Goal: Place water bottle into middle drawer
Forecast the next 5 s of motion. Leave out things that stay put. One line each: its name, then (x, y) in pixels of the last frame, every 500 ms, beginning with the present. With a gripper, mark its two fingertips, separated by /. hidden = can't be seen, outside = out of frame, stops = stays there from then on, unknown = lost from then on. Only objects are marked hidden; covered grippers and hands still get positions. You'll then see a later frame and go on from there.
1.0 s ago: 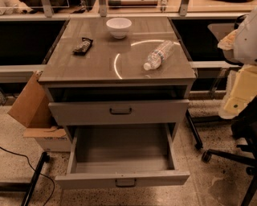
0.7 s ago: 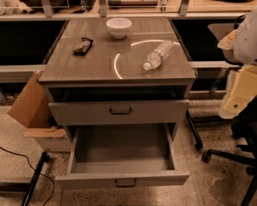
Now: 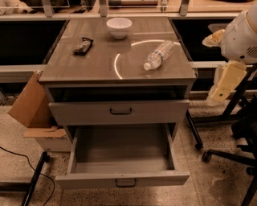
clear plastic water bottle: (160, 55) (160, 55) (160, 55) (156, 49) (152, 43) (151, 39) (150, 35) (149, 33) stops
robot gripper: (211, 103)/(204, 43) (183, 93)/(184, 43) (156, 83)/(164, 43) (151, 75)/(159, 39) (147, 68)/(155, 35) (147, 68)/(154, 35) (146, 68)/(153, 35) (146, 68)/(153, 35) (145, 68)/(152, 35) stops

